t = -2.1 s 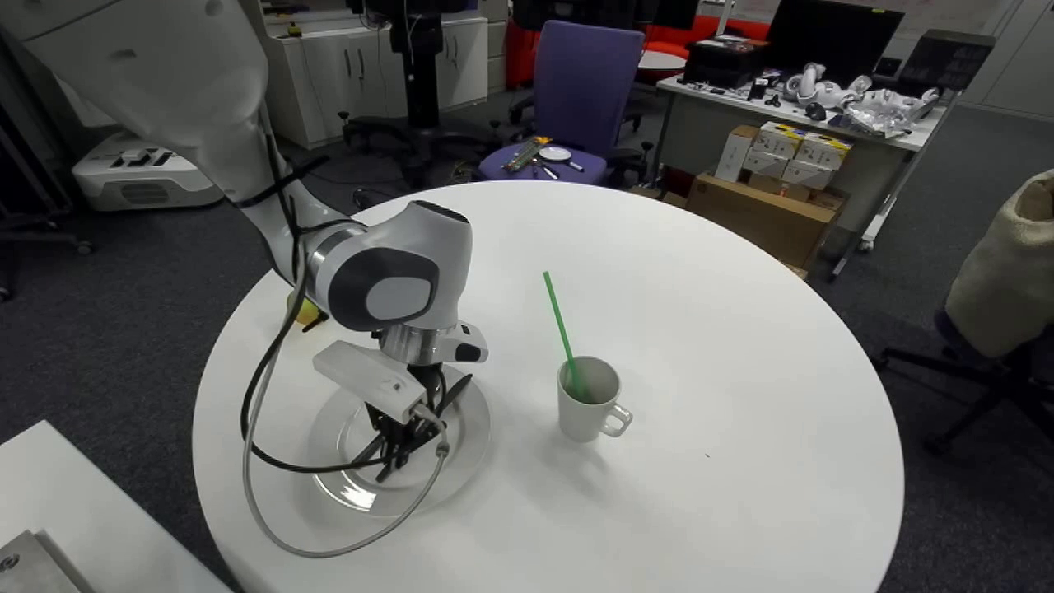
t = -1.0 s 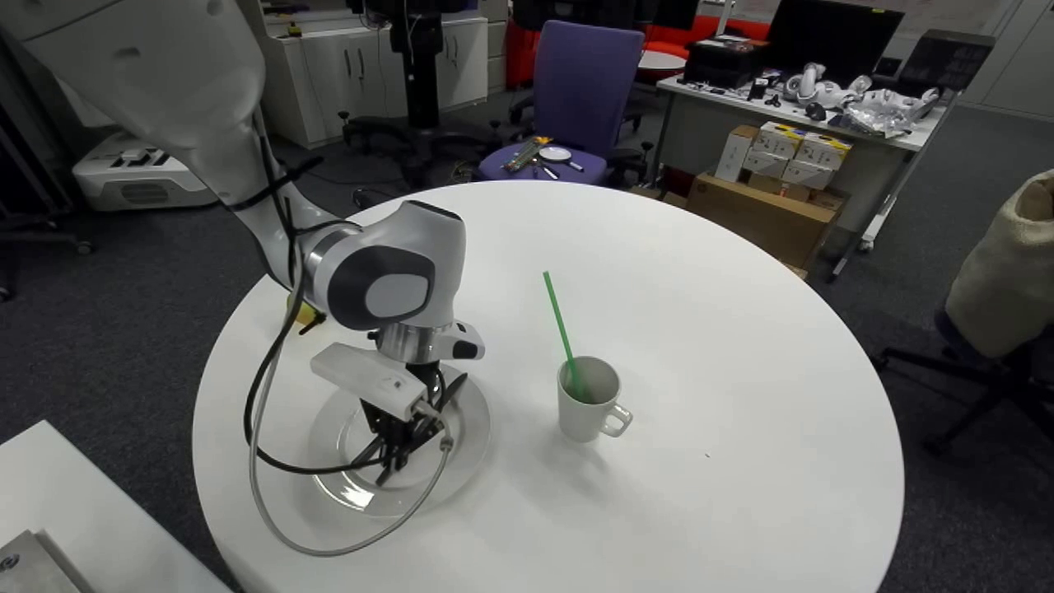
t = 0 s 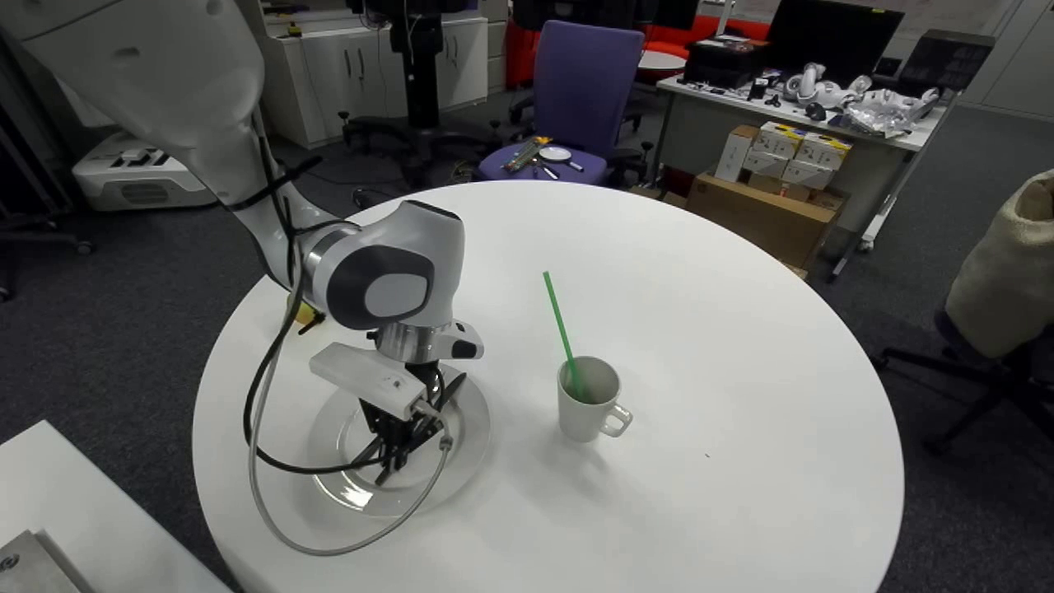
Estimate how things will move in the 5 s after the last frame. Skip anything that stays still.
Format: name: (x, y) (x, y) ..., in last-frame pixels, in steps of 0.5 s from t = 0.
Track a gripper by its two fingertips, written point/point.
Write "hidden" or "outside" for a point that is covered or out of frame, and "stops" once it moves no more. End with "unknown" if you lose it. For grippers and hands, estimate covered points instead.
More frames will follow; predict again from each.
gripper: (397, 468)/(390, 465) (396, 469)/(390, 465) (396, 469)/(389, 465) (395, 469)/(389, 465) (399, 473)/(382, 462) (395, 470)/(384, 464) (397, 464)/(388, 459) (399, 448)/(394, 446) (408, 406)/(404, 404) (403, 357)/(397, 354) (396, 332)/(376, 322)

